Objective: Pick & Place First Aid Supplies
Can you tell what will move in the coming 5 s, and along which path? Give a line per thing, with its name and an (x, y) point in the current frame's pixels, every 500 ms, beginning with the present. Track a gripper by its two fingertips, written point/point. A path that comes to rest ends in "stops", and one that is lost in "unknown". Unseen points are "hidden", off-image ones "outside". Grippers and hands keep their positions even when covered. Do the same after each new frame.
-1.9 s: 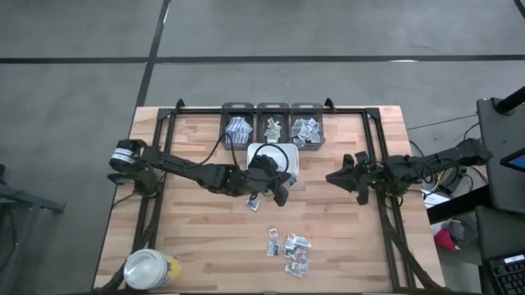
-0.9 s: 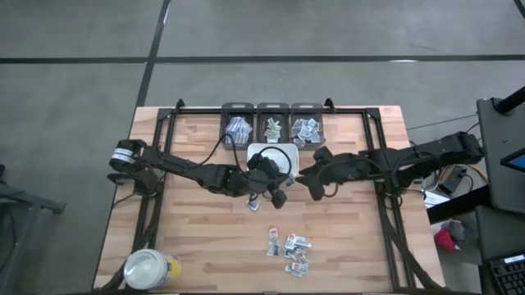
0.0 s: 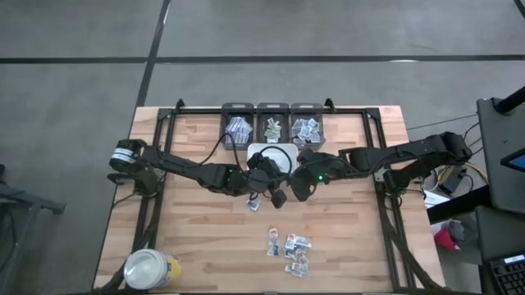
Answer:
blue and white wipe packet: (289, 181) (288, 182) (293, 159) (299, 139) (301, 132) stops
robot's left gripper: (288, 175)/(288, 175) (288, 174)/(288, 174) (277, 168)/(279, 172) (261, 160)/(263, 163) (251, 145)/(253, 148) (247, 140)/(248, 143) (248, 142)/(249, 144) (252, 155)/(253, 158) (255, 182)/(256, 185) (252, 198)/(253, 201) (247, 202)/(250, 204)
robot's right gripper: (287, 179)/(290, 176) (291, 177)/(291, 177) (299, 161)/(299, 161) (307, 124)/(307, 124) (298, 119)/(298, 119) (301, 116)/(301, 116) (304, 121)/(307, 118) (315, 129)/(318, 125) (326, 141)/(328, 138) (330, 151)/(332, 148) (331, 152)/(332, 149)

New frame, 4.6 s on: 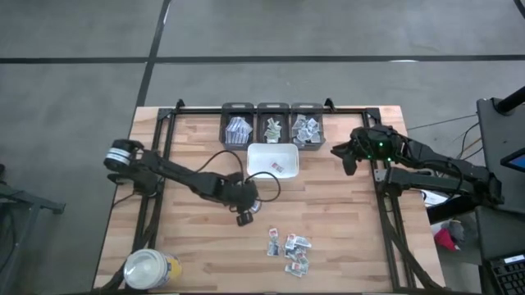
blue and white wipe packet: (253, 204) (253, 204) hidden hidden (253, 204) (251, 205) (248, 206) (255, 201) (273, 176) (290, 152) (287, 148)
robot's left gripper: (252, 200)/(253, 203) (248, 204)/(250, 206) (248, 203)/(251, 203) (246, 203)/(249, 204) (245, 200)/(251, 201) (243, 204)/(248, 205) (245, 201)/(245, 201) (256, 201)/(256, 201) (276, 194)/(276, 194) (287, 156)/(287, 156) (285, 146)/(285, 146)
robot's right gripper: (331, 151)/(332, 149) (330, 151)/(332, 149) (330, 151)/(332, 148) (330, 151)/(332, 148) (330, 151)/(332, 148) (330, 151)/(332, 148) (330, 151)/(331, 148) (330, 150)/(331, 147) (327, 159)/(328, 155) (313, 162)/(314, 157) (300, 155)/(301, 150)

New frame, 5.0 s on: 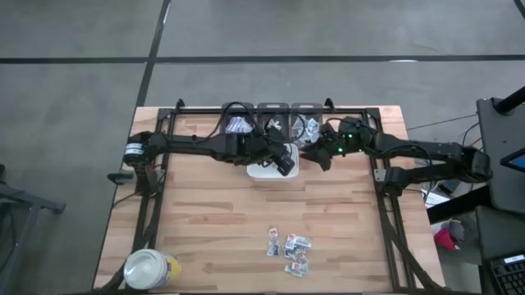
blue and white wipe packet: (287, 148) (287, 148) (288, 148) (288, 148) (290, 146) (300, 136) stops
robot's left gripper: (285, 146)/(285, 146) (284, 146)/(284, 146) (286, 145)/(286, 145) (288, 144)/(288, 144) (285, 135)/(287, 138) (260, 131)/(263, 135) (246, 133)/(250, 137) (233, 134)/(236, 138) stops
robot's right gripper: (300, 155)/(301, 150) (291, 151)/(293, 147) (289, 151)/(291, 147) (290, 150)/(290, 149) (291, 146)/(291, 146) (305, 128)/(305, 128) (310, 128)/(310, 128) (305, 127)/(305, 127) (298, 130)/(300, 128) (301, 126)/(305, 123) (309, 153)/(310, 148)

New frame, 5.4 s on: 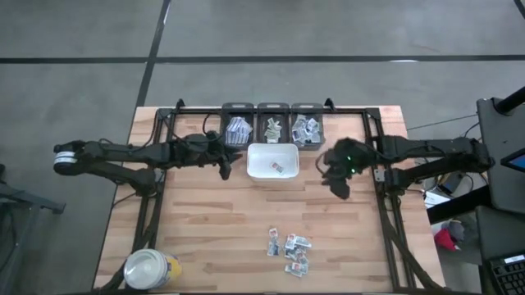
robot's left gripper: (240, 149)/(242, 153) (245, 165)/(246, 170) (252, 173)/(254, 179) (267, 210)/(268, 216) (275, 235)/(273, 242) (277, 246)/(275, 252) (277, 247)/(275, 252) (278, 242)/(276, 248) (278, 242)/(276, 248) (276, 245)/(275, 251) (276, 246)/(276, 247)
robot's right gripper: (322, 184)/(322, 178) (333, 186)/(333, 182) (335, 178)/(335, 174) stops

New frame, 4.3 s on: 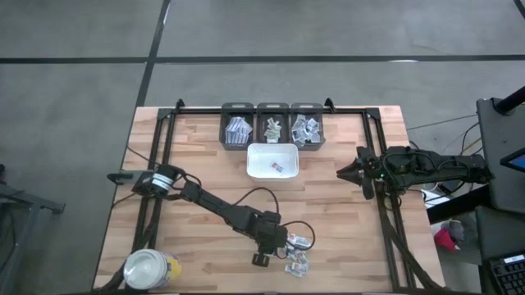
blue and white wipe packet: (276, 250) (277, 250) (277, 249) (286, 225) (300, 186) (315, 147) (314, 145) (312, 141) stops
robot's left gripper: (277, 245)/(275, 250) (276, 246)/(276, 248) (276, 247)/(276, 247) (293, 228)/(293, 228) (311, 174)/(311, 174) (311, 141)/(311, 141) (311, 137)/(311, 137) (304, 129)/(304, 129) (308, 132)/(308, 132) stops
robot's right gripper: (337, 176)/(337, 174) (337, 177)/(337, 173) (337, 176)/(337, 174) (336, 176)/(336, 173) (330, 175)/(330, 172) (325, 157)/(329, 150) (321, 144)/(327, 137) (317, 144)/(322, 137) (315, 142)/(321, 134) (312, 138)/(317, 133) (312, 136)/(313, 135)

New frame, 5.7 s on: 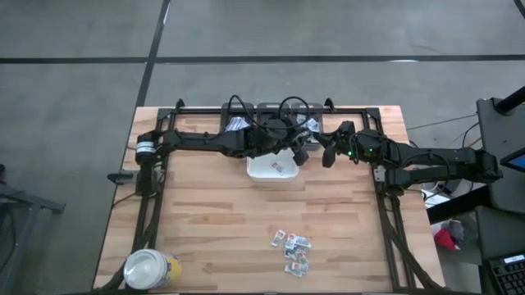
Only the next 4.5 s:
blue and white wipe packet: (312, 138) (312, 138) (312, 138) (306, 134) (303, 131) (304, 132) (306, 134) stops
robot's left gripper: (307, 128)/(310, 132) (290, 125)/(294, 132) (273, 144)/(277, 151) (247, 147)/(251, 154) (227, 144)/(229, 151) (227, 146)/(228, 152) (220, 145)/(222, 150) stops
robot's right gripper: (314, 134)/(314, 134) (314, 136)/(314, 136) (314, 138)/(314, 138) (308, 134)/(308, 134) (307, 118)/(307, 118) (305, 123)/(305, 123) (299, 124)/(300, 124) (297, 126)/(297, 126) (298, 128)/(301, 126) (305, 123)/(309, 120)

